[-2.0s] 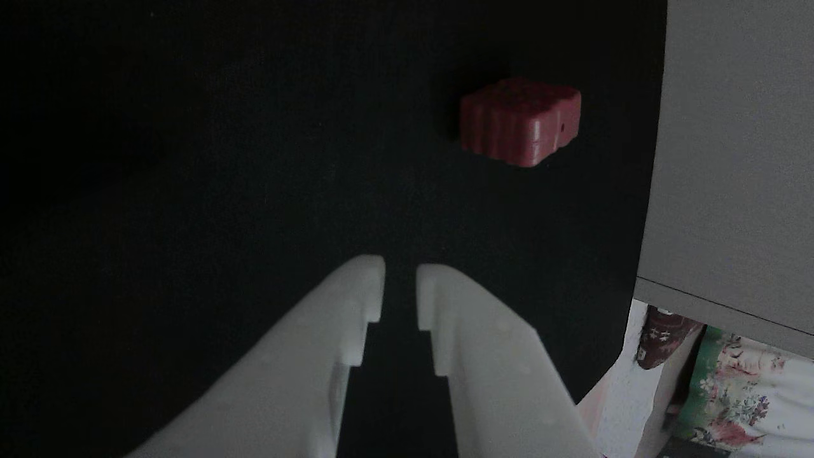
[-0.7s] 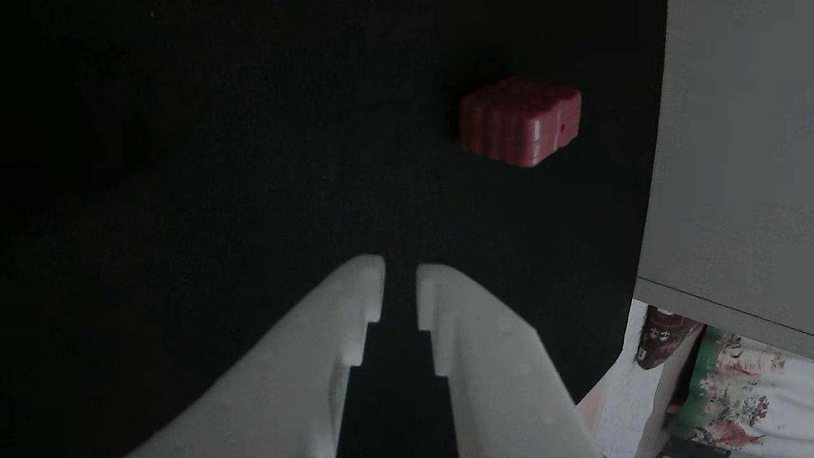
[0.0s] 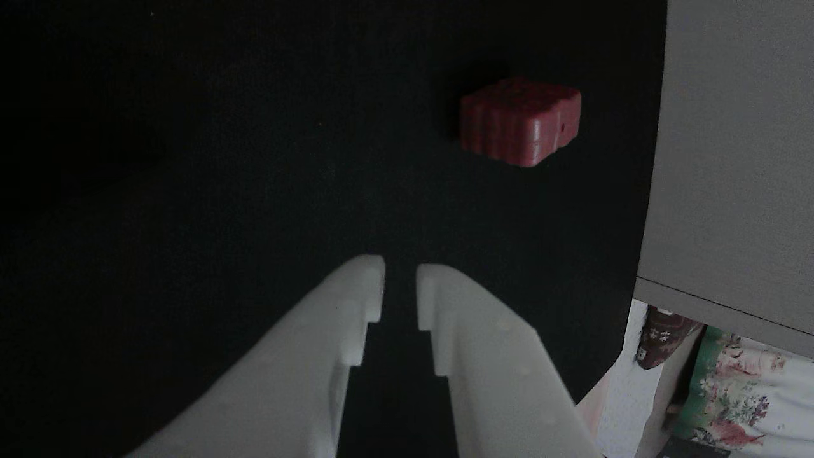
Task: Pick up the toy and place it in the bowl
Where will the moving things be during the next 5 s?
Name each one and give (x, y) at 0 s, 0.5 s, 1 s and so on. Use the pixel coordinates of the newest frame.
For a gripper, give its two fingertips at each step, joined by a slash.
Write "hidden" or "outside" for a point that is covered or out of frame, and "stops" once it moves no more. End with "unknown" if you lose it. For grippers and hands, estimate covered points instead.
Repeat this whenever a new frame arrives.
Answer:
pink toy block: (520, 121) (520, 121) (520, 118) (516, 111) (481, 100) (387, 128) (355, 168) (361, 186) (380, 176) (399, 166) (403, 150)
white robot gripper: (375, 258)/(425, 267) (375, 258)/(425, 267) (375, 258)/(425, 267) (375, 258)/(425, 267) (375, 258)/(425, 267) (376, 258)/(426, 267) (379, 249)/(429, 258) (380, 238)/(431, 246) stops

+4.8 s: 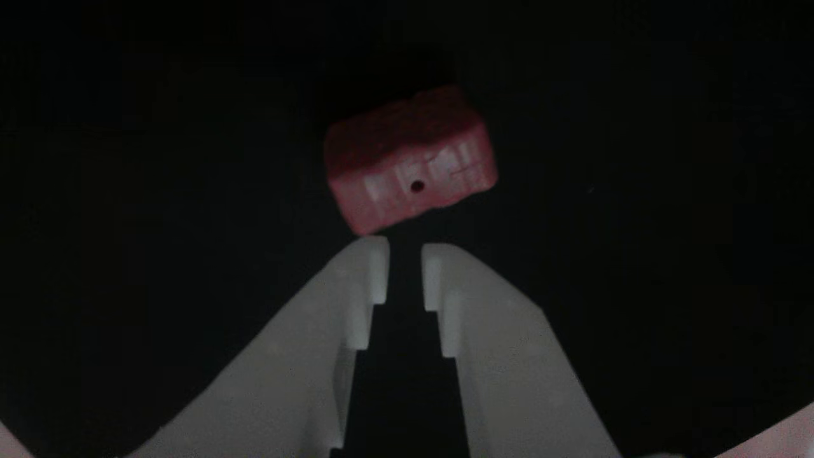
pink toy block: (411, 160) (392, 133) (379, 117) (390, 142) (413, 174) (459, 224) (498, 276) (480, 312) (445, 316) (445, 316) (444, 332)
white robot gripper: (379, 239)/(430, 247) (378, 240)/(429, 248) (378, 240)/(441, 247) (378, 240)/(515, 245) (378, 240)/(637, 251) (378, 240)/(637, 251) (378, 240)/(637, 251) (377, 240)/(583, 249) (376, 239)/(501, 246) (376, 239)/(501, 246) (376, 255)/(500, 262)

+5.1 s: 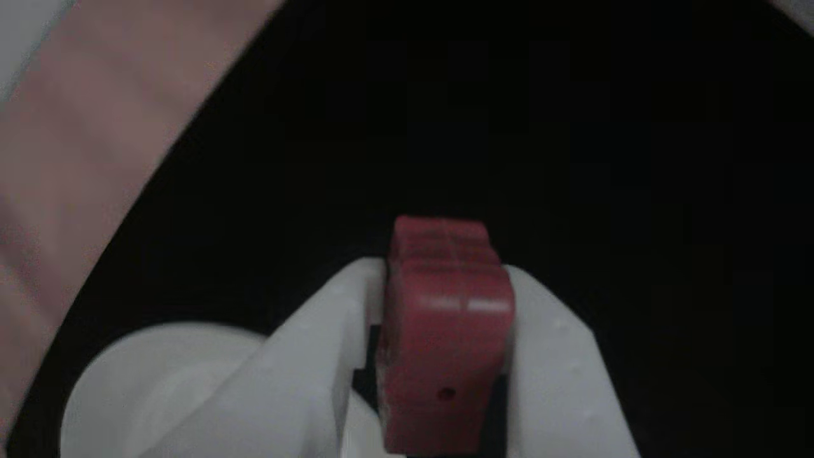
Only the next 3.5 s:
pink toy block: (444, 336) (442, 341) (453, 347) (430, 380) (158, 344) hidden hidden hidden
white robot gripper: (376, 260)/(500, 266) (376, 266)/(498, 273) (376, 270)/(513, 277) (376, 271)/(468, 279) (376, 262)/(432, 271) (375, 257)/(426, 266) stops

